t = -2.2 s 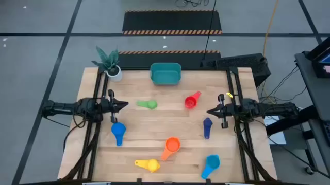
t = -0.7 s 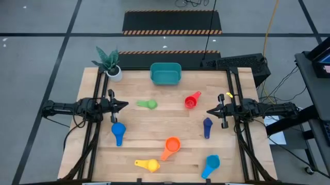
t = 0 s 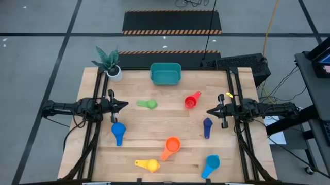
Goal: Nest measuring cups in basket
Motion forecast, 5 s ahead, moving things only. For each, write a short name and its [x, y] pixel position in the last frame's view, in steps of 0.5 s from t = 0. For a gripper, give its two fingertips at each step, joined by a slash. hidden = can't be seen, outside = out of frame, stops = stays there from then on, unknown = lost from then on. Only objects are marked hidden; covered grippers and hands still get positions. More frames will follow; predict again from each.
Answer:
robot's left gripper: [128, 103]/[129, 104] [128, 103]/[129, 104] [129, 103]/[129, 104] [128, 103]/[129, 104] [128, 103]/[129, 104] [123, 97]/[123, 98] [133, 103]/[133, 104] [151, 131]/[151, 132] [156, 139]/[156, 140] [155, 145]/[155, 146] [157, 151]/[157, 159]
robot's right gripper: [207, 113]/[207, 113] [207, 113]/[207, 113] [207, 113]/[207, 113] [207, 113]/[207, 113] [207, 113]/[207, 113] [207, 112]/[207, 112] [207, 113]/[207, 113] [207, 122]/[207, 122] [206, 122]/[206, 122] [196, 134]/[196, 134] [191, 139]/[191, 139]

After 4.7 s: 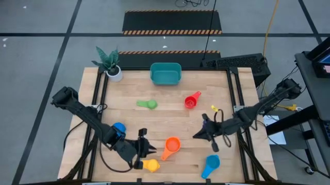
orange measuring cup: [171, 147] [171, 147] [171, 147] [172, 146] [173, 143] [173, 138] [169, 133] [166, 128] [164, 120] [163, 117] [162, 117]
robot's left gripper: [157, 149]/[157, 152] [158, 154]/[158, 162] [159, 153]/[162, 162] [164, 152]/[167, 161] [167, 152]/[168, 156] [163, 147]/[163, 147] [156, 137]/[156, 138] [153, 135]/[153, 136] [153, 128]/[153, 129] [151, 122]/[151, 126] [149, 116]/[150, 121]

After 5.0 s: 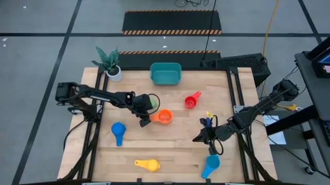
robot's left gripper: [149, 116]/[150, 121] [144, 119]/[146, 125] [139, 132]/[141, 138] [135, 145]/[136, 152] [128, 148]/[129, 156] [122, 144]/[123, 152] [120, 141]/[121, 148] [117, 139]/[117, 146] [116, 144]/[116, 144] [117, 142]/[117, 142] [122, 143]/[123, 147]
robot's right gripper: [193, 141]/[193, 141] [193, 141]/[193, 141] [189, 140]/[189, 140] [184, 145]/[184, 145] stops

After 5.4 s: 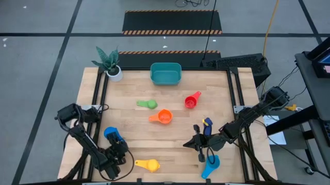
royal blue measuring cup: [113, 136] [115, 134] [115, 134] [117, 135] [125, 139] [126, 140] [125, 141] [125, 141] [127, 138] [134, 132] [141, 128]
robot's left gripper: [123, 138]/[126, 145] [124, 139]/[126, 142] [122, 141]/[123, 141] [124, 145]/[124, 145] [129, 152]/[129, 152] [129, 152]/[129, 152] [119, 153]/[118, 160] [118, 146]/[117, 152] [119, 149]/[119, 150] [127, 142]/[127, 143] [131, 138]/[131, 138]
robot's right gripper: [183, 146]/[183, 146] [183, 145]/[183, 145] [183, 146]/[183, 146] [183, 146]/[183, 146] [183, 146]/[183, 146] [183, 146]/[183, 146] [183, 146]/[183, 146] [183, 146]/[183, 146] [183, 146]/[183, 146] [183, 144]/[183, 144] [178, 136]/[178, 136]

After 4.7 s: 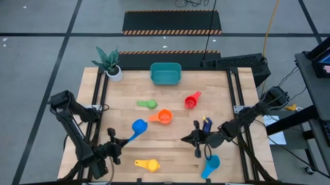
royal blue measuring cup: [138, 129] [143, 127] [153, 125] [163, 122] [169, 122] [169, 121] [169, 120] [170, 119] [169, 118] [166, 116] [161, 113]
robot's left gripper: [130, 140]/[130, 140] [135, 141]/[135, 141] [149, 140]/[149, 140] [156, 132]/[156, 132] [154, 131]/[154, 131] [156, 129]/[155, 129] [156, 127]/[156, 128] [156, 127]/[156, 128] [157, 120]/[156, 125] [146, 109]/[147, 117] [144, 108]/[144, 114]
robot's right gripper: [181, 139]/[181, 139] [176, 134]/[176, 134] [181, 126]/[181, 124] [187, 120]/[187, 116] [182, 121]/[182, 114] [183, 122]/[181, 115] [181, 122]/[179, 115] [181, 121]/[179, 117] [180, 120]/[180, 119] [179, 113]/[179, 113] [171, 113]/[171, 113]

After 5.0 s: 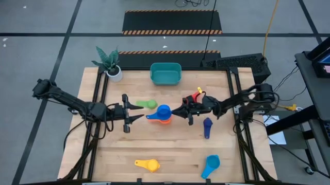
robot's left gripper: [144, 108]/[144, 114] [144, 111]/[145, 117] [144, 112]/[144, 118] [144, 113]/[144, 119] [144, 113]/[144, 119] [156, 118]/[157, 126] [155, 111]/[157, 125] [153, 112]/[155, 124] [154, 105]/[154, 117] [156, 105]/[153, 117] [155, 110]/[153, 118]
robot's right gripper: [171, 113]/[171, 113] [169, 115]/[169, 115] [169, 114]/[169, 114] [169, 113]/[169, 113] [170, 113]/[170, 112] [176, 116]/[176, 112] [180, 120]/[181, 115] [182, 121]/[182, 117] stops

